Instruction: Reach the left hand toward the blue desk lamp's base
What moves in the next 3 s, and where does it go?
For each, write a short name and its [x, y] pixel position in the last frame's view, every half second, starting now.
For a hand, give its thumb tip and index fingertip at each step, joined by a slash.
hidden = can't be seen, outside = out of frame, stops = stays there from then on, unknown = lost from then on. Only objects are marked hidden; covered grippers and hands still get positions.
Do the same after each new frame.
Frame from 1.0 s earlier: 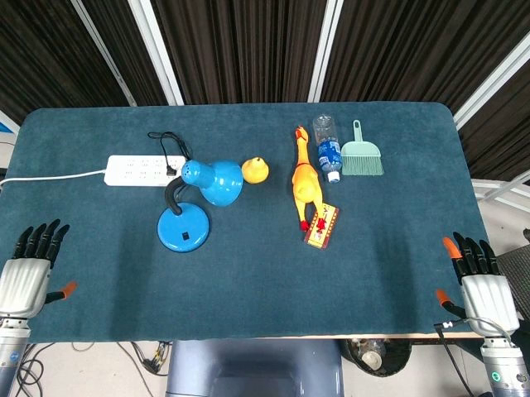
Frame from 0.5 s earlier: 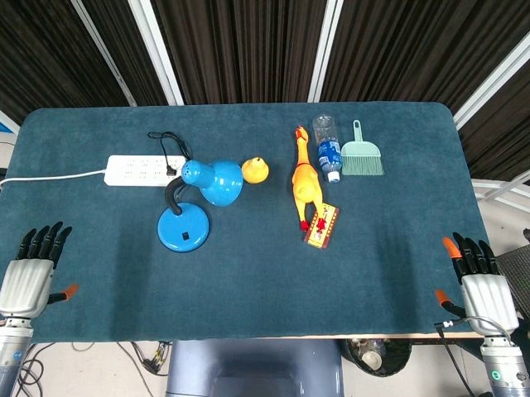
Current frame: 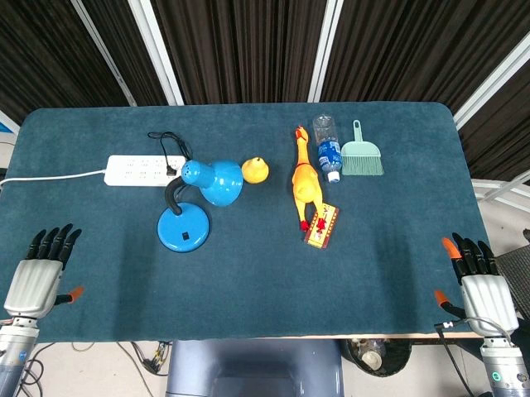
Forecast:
left robot hand: [82, 288]/[80, 230] [121, 267]/[135, 231] [158, 265]/[172, 233] [173, 264]/[186, 234] stops

